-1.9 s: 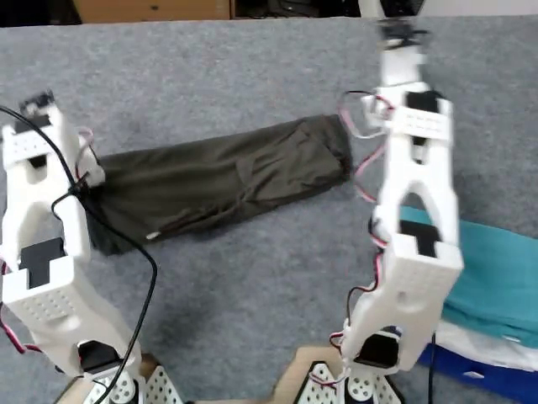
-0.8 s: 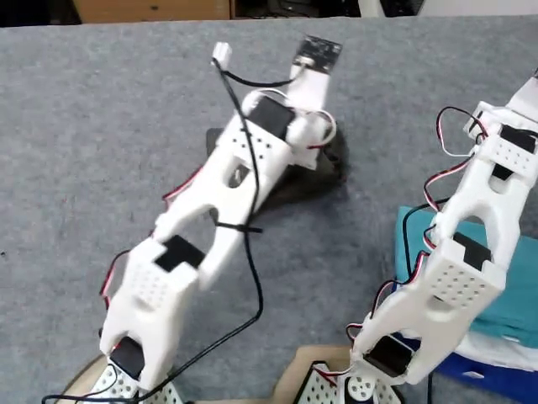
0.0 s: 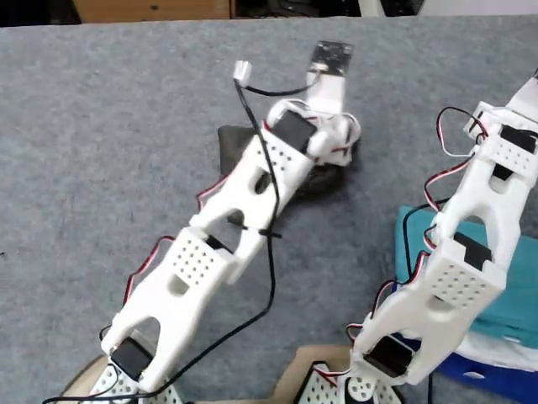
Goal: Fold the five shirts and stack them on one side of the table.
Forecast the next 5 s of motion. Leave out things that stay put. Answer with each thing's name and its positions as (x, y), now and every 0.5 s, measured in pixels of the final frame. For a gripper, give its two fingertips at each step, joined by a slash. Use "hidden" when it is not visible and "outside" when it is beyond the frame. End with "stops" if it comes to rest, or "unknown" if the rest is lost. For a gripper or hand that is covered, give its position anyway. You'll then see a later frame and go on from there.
dark olive shirt: (282, 168) (279, 167) (279, 167) (280, 168) (282, 170) (283, 171) (285, 173) (287, 174) stops
left gripper: (331, 161)/(345, 159) (236, 132)/(257, 119) (180, 137)/(194, 125) (171, 139)/(182, 128) stops
right gripper: (484, 145)/(469, 130) (429, 135)/(413, 124) (332, 141)/(321, 136) (303, 156)/(295, 153) (321, 168)/(314, 165) (339, 179)/(333, 176) (340, 187)/(334, 183) (338, 192)/(332, 188) (336, 198)/(329, 193) (332, 173)/(325, 169) (328, 147)/(319, 143)

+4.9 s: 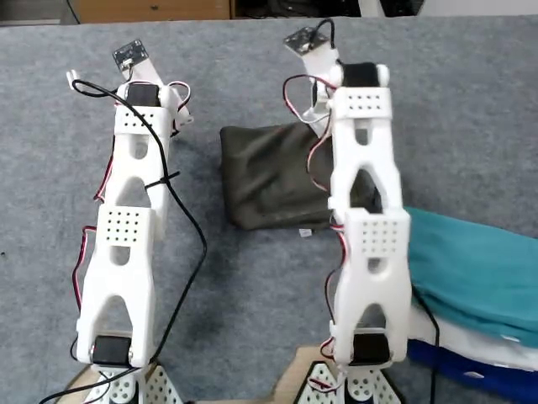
left gripper: (171, 139)/(182, 128) (171, 139)/(182, 128) (228, 144)/(242, 139) (241, 142)/(257, 138) (233, 143)/(245, 139) (226, 141)/(240, 135) (220, 141)/(239, 131) (216, 140)/(242, 129) (212, 139)/(240, 127) (217, 141)/(244, 131) (224, 144)/(245, 135)
right gripper: (330, 147)/(321, 144) (319, 146)/(309, 141) (340, 126)/(327, 119) (347, 144)/(335, 138) (343, 174)/(334, 169) (353, 170)/(342, 164) (369, 204)/(357, 196) (358, 223)/(345, 214) (332, 210)/(319, 198) (327, 205)/(314, 192) (327, 202)/(316, 191)

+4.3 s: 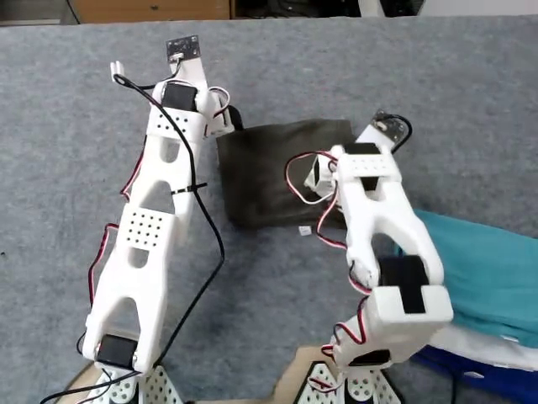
dark olive shirt: (290, 175) (289, 173) (289, 171) (288, 169) (287, 163) (342, 170) (427, 225) (476, 278) (475, 287) stops
left gripper: (214, 141)/(243, 130) (221, 143)/(244, 134) (228, 145)/(246, 137) (234, 145)/(246, 140) (237, 137)/(242, 135) (286, 138)/(291, 136) (366, 184)/(371, 184) (416, 234)/(424, 234) (392, 201)/(423, 196) (216, 116)/(250, 106) outside
right gripper: (328, 207)/(314, 193) (327, 203)/(315, 191) (326, 199)/(317, 190) (325, 195)/(318, 189) (330, 182)/(325, 177) (393, 196)/(389, 191) outside outside outside (507, 256)/(494, 244) (458, 246)/(444, 235)

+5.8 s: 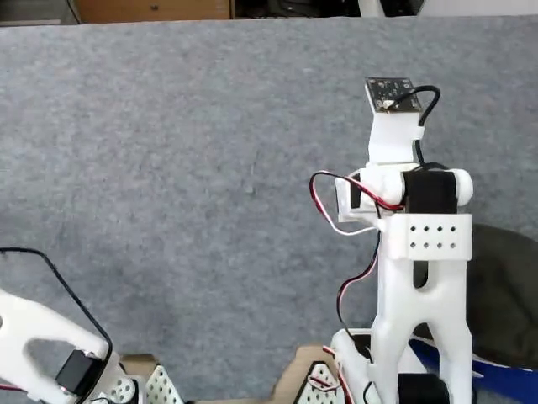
red shirt: hidden hidden (32, 202) (70, 214) (118, 228) (156, 242) (153, 251) (186, 231) (257, 197) (276, 193) (276, 193)
left gripper: outside outside (48, 149)/(53, 146) (36, 187)/(48, 174) (22, 235)/(41, 210) (10, 274)/(36, 238) outside (0, 289)/(12, 257) (50, 280)/(79, 248) (59, 278)/(89, 247) (62, 282)/(94, 252)
right gripper: (361, 226)/(344, 217) (368, 232)/(351, 223) (375, 238)/(358, 228) (331, 230)/(313, 217) (274, 218)/(255, 203) (220, 208)/(201, 192) (174, 204)/(166, 199) (208, 163)/(203, 161) (330, 136)/(324, 133) (349, 136)/(338, 130) (255, 149)/(237, 140)

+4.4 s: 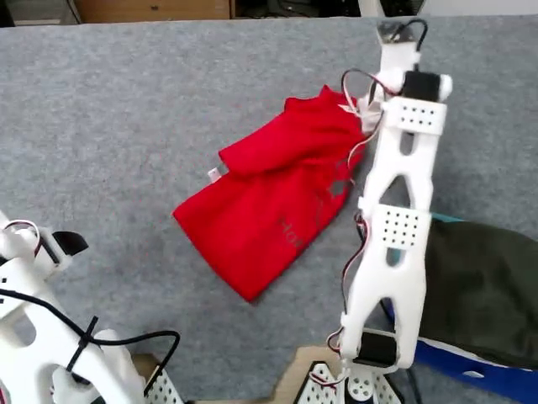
left gripper: (58, 278)/(88, 246) (61, 281)/(92, 251) (66, 287)/(99, 258) (66, 287)/(99, 258) (66, 287)/(99, 259) (79, 279)/(111, 252) (140, 242)/(172, 217) (173, 219)/(199, 202) (183, 212)/(203, 201) (190, 211)/(209, 203) (190, 211)/(208, 204)
right gripper: (371, 134)/(361, 129) (263, 143)/(245, 134) (224, 175)/(206, 165) (225, 176)/(210, 169) (229, 168)/(223, 164) (242, 158)/(237, 155) (276, 143)/(271, 141) (290, 137)/(285, 135) stops

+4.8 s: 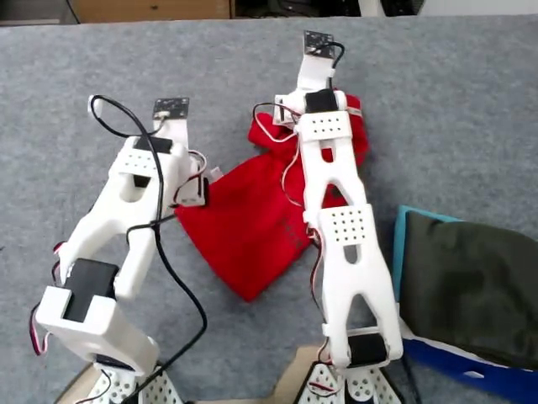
left gripper: (189, 210)/(208, 202) (192, 213)/(209, 206) (194, 215)/(210, 209) (196, 215)/(204, 213) (197, 207)/(209, 203) (198, 199)/(214, 193) (192, 199)/(214, 190) (185, 208)/(200, 201) (185, 209)/(198, 204) (188, 209)/(200, 207) (187, 205)/(200, 202)

